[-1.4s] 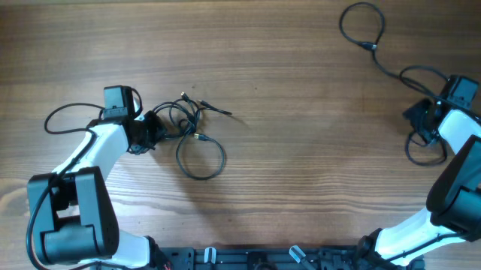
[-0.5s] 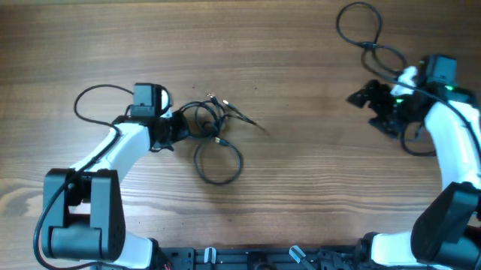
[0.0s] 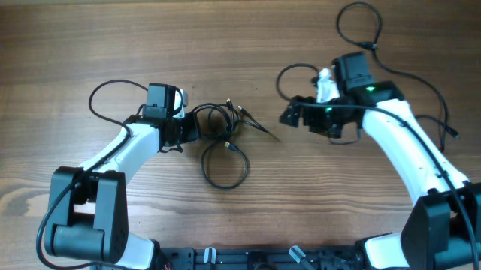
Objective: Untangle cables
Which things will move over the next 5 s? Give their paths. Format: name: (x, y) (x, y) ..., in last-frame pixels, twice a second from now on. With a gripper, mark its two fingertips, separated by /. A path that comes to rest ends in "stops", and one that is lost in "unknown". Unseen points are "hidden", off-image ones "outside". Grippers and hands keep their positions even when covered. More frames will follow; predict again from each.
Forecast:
thin black cable: (224, 124) (224, 125) (224, 125) (224, 126) (223, 127) (222, 127) (222, 128) (222, 129) (221, 129) (220, 131) (216, 135)
black USB cable: (224, 151) (223, 153) (222, 154) (222, 155) (222, 156) (222, 156) (219, 155) (216, 154) (214, 154) (212, 155) (203, 162)
robot's left gripper: (198, 130)/(198, 130) (196, 129)/(196, 129) (199, 132)/(199, 132) (199, 132)/(199, 131) (199, 132)/(199, 131) (199, 132)/(199, 131) (199, 132)/(199, 131) (183, 138)/(199, 131) (193, 154)/(203, 141) (195, 156)/(200, 145) (181, 146)/(183, 143)
robot's right gripper: (280, 120)/(309, 128) (236, 129)/(264, 128) (224, 131)/(235, 130) (223, 121)/(240, 116) (208, 133)/(224, 124) (216, 139)/(226, 133) (219, 141)/(227, 138) (224, 136)/(224, 136) (221, 136)/(221, 136) (220, 136)/(220, 136) (209, 144)/(209, 144)

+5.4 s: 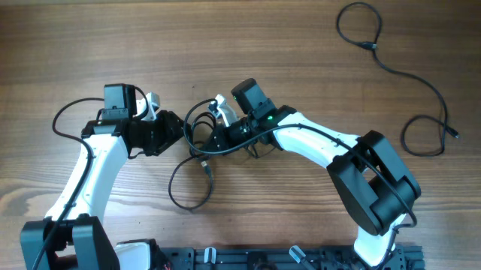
thin black cable: (212, 137) (218, 139) (222, 141) (218, 145) (214, 142) (211, 140) (210, 143) (213, 140) (205, 138) (197, 135) (189, 133)
black USB cable: (198, 167) (204, 168) (209, 171) (211, 177) (204, 171) (201, 168) (206, 173) stops
robot's left gripper: (179, 137)/(190, 127) (177, 139)/(190, 132) (203, 139)/(210, 139) (200, 144)/(200, 144) (199, 143)/(199, 143) (192, 142)/(192, 141) (176, 158)/(188, 148) (189, 134)/(189, 134) (198, 145)/(198, 145) (193, 150)/(193, 150) (193, 164)/(193, 164)
robot's right gripper: (203, 150)/(203, 150) (221, 149)/(221, 149) (215, 155)/(216, 155) (218, 146)/(220, 147) (210, 164)/(218, 166) (209, 157)/(220, 157) (211, 126)/(224, 126) (209, 133)/(222, 138) (217, 172)/(235, 173) (217, 171)/(217, 171) (210, 139)/(210, 139)

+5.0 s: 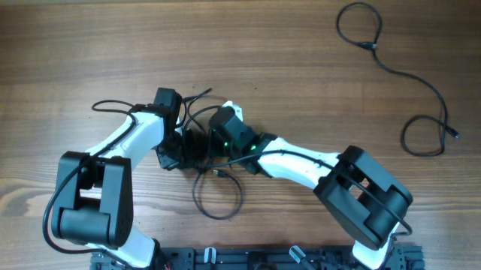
thin black cable: (189, 133) (191, 143) (192, 144) (192, 144) (193, 145) (193, 149) (194, 150) (195, 147) (195, 141) (196, 136) (198, 134)
black USB cable: (207, 173) (213, 178) (213, 178) (212, 178) (214, 179) (217, 181) (217, 181) (218, 177) (222, 168) (223, 163) (225, 160)
robot's left gripper: (193, 164)/(193, 164) (190, 146)/(198, 144) (202, 157)/(210, 158) (190, 143)/(203, 146) (191, 158)/(202, 161) (198, 152)/(209, 157) (197, 162)/(209, 166) (198, 161)/(211, 167) (206, 147)/(214, 150) (208, 147)/(216, 150) (204, 142)/(219, 148)
robot's right gripper: (210, 139)/(210, 139) (230, 144)/(242, 147) (228, 160)/(243, 162) (229, 160)/(246, 161) (229, 159)/(247, 160) (229, 159)/(248, 160) (230, 158)/(249, 160) (237, 149)/(258, 153) stops

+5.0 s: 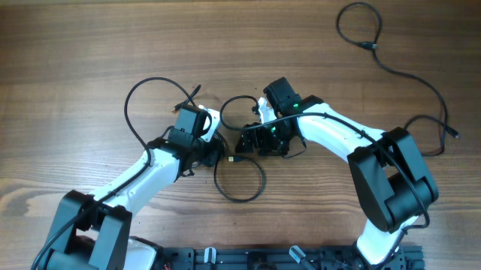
thin black cable: (198, 134) (198, 130) (197, 128) (182, 126) (172, 126) (165, 127) (158, 128) (175, 126) (182, 125) (179, 126) (170, 131)
black USB cable: (225, 160) (227, 155) (226, 153) (218, 149) (211, 144) (205, 139) (199, 133) (211, 136) (218, 135) (215, 133) (206, 129)
robot's left gripper: (204, 142)/(219, 148) (212, 136)/(217, 138) (209, 136)/(218, 140) (207, 134)/(209, 134) (197, 132)/(197, 132) (198, 133)/(198, 133) (179, 132)/(180, 132) (195, 134)/(195, 134) (199, 134)/(199, 134) (197, 134)/(197, 134) (192, 140)/(193, 140)
robot's right gripper: (237, 151)/(259, 154) (237, 152)/(259, 153) (236, 151)/(258, 153) (222, 145)/(238, 144) (200, 136)/(211, 131) (220, 135)/(222, 134) (221, 129)/(231, 125) (205, 138)/(214, 133) (204, 131)/(212, 127) (209, 132)/(209, 132) (210, 141)/(210, 141)

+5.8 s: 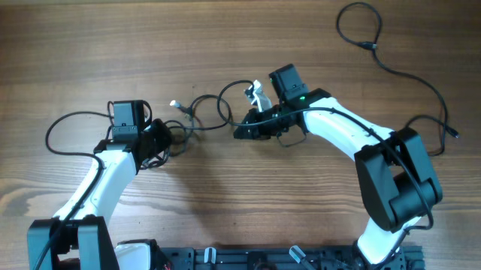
thin black cable: (154, 139) (167, 135) (177, 132) (175, 133) (176, 134) (184, 135) (186, 137) (177, 131) (186, 125) (194, 124) (198, 129)
black USB cable: (192, 123) (198, 124) (204, 124) (206, 124) (206, 125) (209, 131) (210, 133) (207, 122) (229, 109) (261, 101) (295, 103)
robot's left gripper: (165, 137)/(166, 137) (171, 128)/(186, 122) (148, 139)/(162, 129) (150, 143)/(161, 131) (151, 146)/(161, 135) (158, 140)/(171, 128) (171, 128)/(178, 123) (164, 133)/(164, 133) (156, 138)/(156, 138) (123, 158)/(123, 157) (112, 164)/(113, 163)
robot's right gripper: (235, 137)/(236, 137) (245, 129)/(249, 129) (196, 131)/(204, 128) (169, 130)/(182, 125) (172, 135)/(178, 133) (183, 136)/(183, 136) (184, 144)/(185, 144) (179, 127)/(179, 127) (234, 84)/(234, 84) (296, 101)/(296, 101) (332, 103)/(332, 103)

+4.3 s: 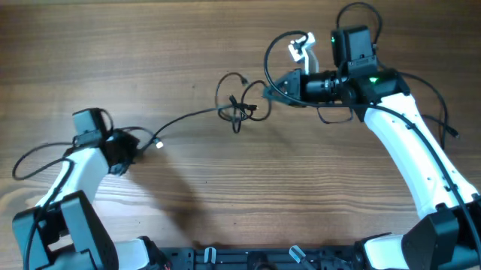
thin black cable: (192, 121) (197, 128) (198, 129) (198, 142) (201, 140) (195, 142) (218, 114) (180, 121) (143, 127) (120, 131) hidden
black USB cable: (242, 100) (289, 103) (303, 103) (277, 110) (272, 111) (271, 111) (271, 110) (274, 109) (276, 108) (276, 109) (273, 112)
robot's left gripper: (132, 152)/(132, 151) (118, 161)/(118, 160) (110, 165)/(110, 163) (113, 163)/(118, 131) (143, 146)/(160, 118) (215, 148)/(221, 143) (195, 107)/(195, 107) (149, 104)/(149, 103) (111, 103)/(110, 103) (158, 125)/(159, 124) (176, 124)/(176, 124)
robot's right gripper: (268, 94)/(268, 94) (322, 101)/(322, 101) (341, 104)/(342, 104) (305, 125)/(305, 125) (299, 125)/(299, 125) (298, 125)/(299, 125) (297, 124)/(298, 124) (299, 122)/(299, 122) (300, 122)/(301, 122) (301, 121)/(301, 122) (289, 127)/(289, 127)

